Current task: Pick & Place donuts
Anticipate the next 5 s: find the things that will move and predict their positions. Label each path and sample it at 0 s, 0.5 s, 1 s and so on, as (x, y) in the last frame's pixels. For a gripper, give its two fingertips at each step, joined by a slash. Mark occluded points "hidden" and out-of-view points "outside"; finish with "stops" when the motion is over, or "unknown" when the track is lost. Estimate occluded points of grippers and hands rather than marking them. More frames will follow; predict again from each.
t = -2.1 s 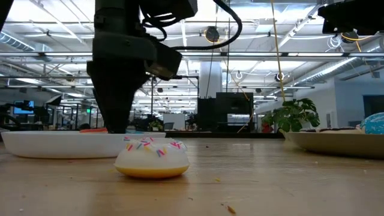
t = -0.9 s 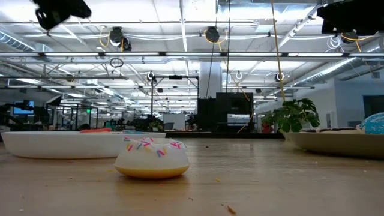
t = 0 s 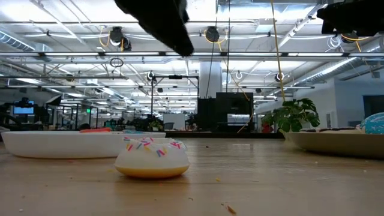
white donut with sprinkles: (152, 158) (152, 158) (152, 158) (152, 158) (152, 157) (152, 157) (133, 95) (104, 57) (79, 113) (67, 137) (63, 140)
robot's left gripper: (196, 54)/(192, 49) (208, 93)/(195, 68) (189, 126)/(152, 117) (184, 158)/(137, 173) (184, 170)/(134, 197) (168, 178)/(123, 198) (150, 124)/(135, 122) (103, 72)/(94, 68) (81, 143)/(72, 145) (77, 148)/(61, 152) (84, 144)/(59, 150)

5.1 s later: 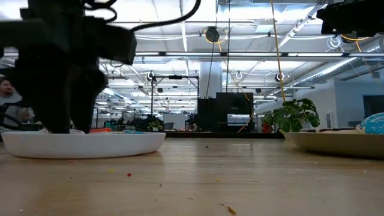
robot's left gripper: (88, 138)/(64, 142) (157, 19)/(155, 9) outside outside (93, 24)/(93, 24) (96, 44)/(96, 44) (94, 61)/(94, 61) (94, 62)/(94, 62) (94, 69)/(94, 69) (96, 62)/(95, 61) (96, 62)/(95, 60)
robot's right gripper: (321, 13)/(321, 13) (321, 13)/(321, 13) (321, 13)/(321, 13) (322, 0)/(322, 0) (317, 7)/(317, 7) (308, 26)/(308, 26) (299, 45)/(299, 45) stops

